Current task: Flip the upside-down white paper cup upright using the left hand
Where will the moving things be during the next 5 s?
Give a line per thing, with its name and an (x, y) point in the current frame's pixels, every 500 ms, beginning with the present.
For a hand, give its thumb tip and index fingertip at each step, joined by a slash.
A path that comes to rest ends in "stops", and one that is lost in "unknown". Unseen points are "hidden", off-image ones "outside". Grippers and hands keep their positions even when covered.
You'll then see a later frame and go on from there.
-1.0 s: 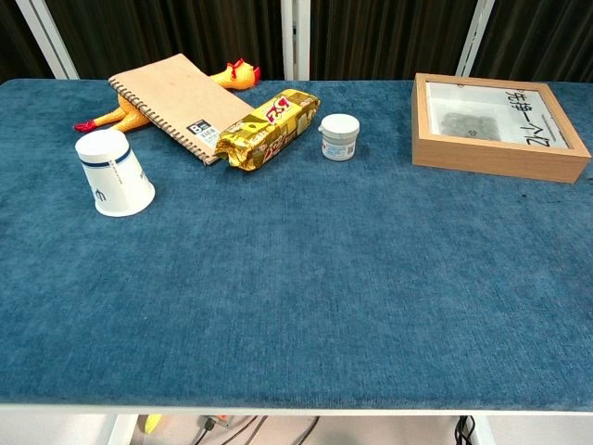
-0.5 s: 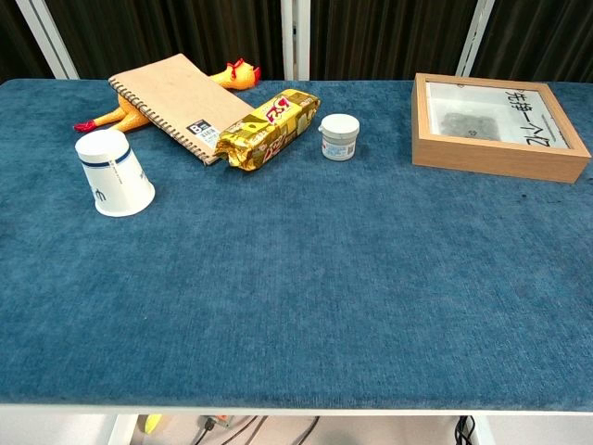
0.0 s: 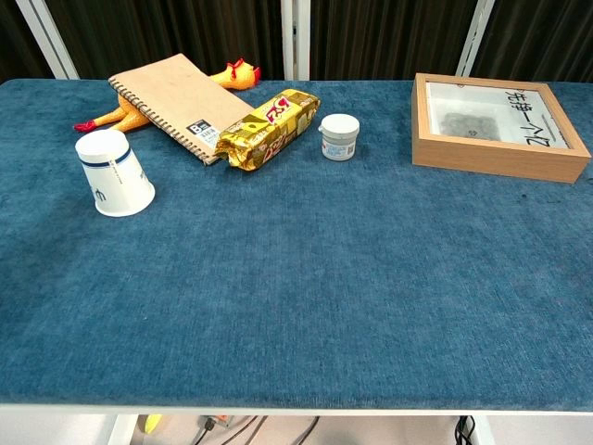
white paper cup: (115, 173) (115, 173) (115, 173) (116, 173) (120, 167) (147, 164) (148, 178) (157, 189) (168, 184) (174, 171) (174, 171)
left robot hand: outside (75, 184)/(165, 98) (100, 198)/(186, 132) (102, 197)/(165, 155) (108, 188)/(149, 159) (145, 187)/(173, 152) (148, 193)/(165, 155) (142, 208)/(167, 155) (132, 202)/(169, 119) (131, 189)/(212, 117) (166, 209)/(233, 141)

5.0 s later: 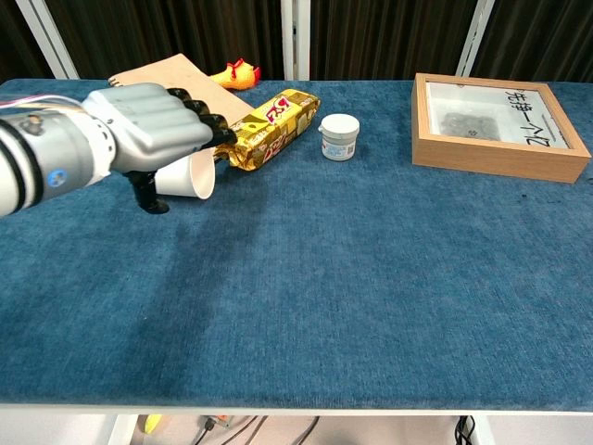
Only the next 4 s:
white paper cup: (174, 171) (174, 171) (173, 171) (176, 163) (186, 118) (101, 142) (95, 182) (106, 187) (106, 187)
left robot hand: (166, 209)/(233, 141) (172, 201)/(228, 140) (178, 198)/(217, 153) (192, 187)/(217, 150) (199, 124)/(208, 78) (106, 144)/(111, 96) (99, 188)/(106, 133) (103, 198)/(118, 121) outside

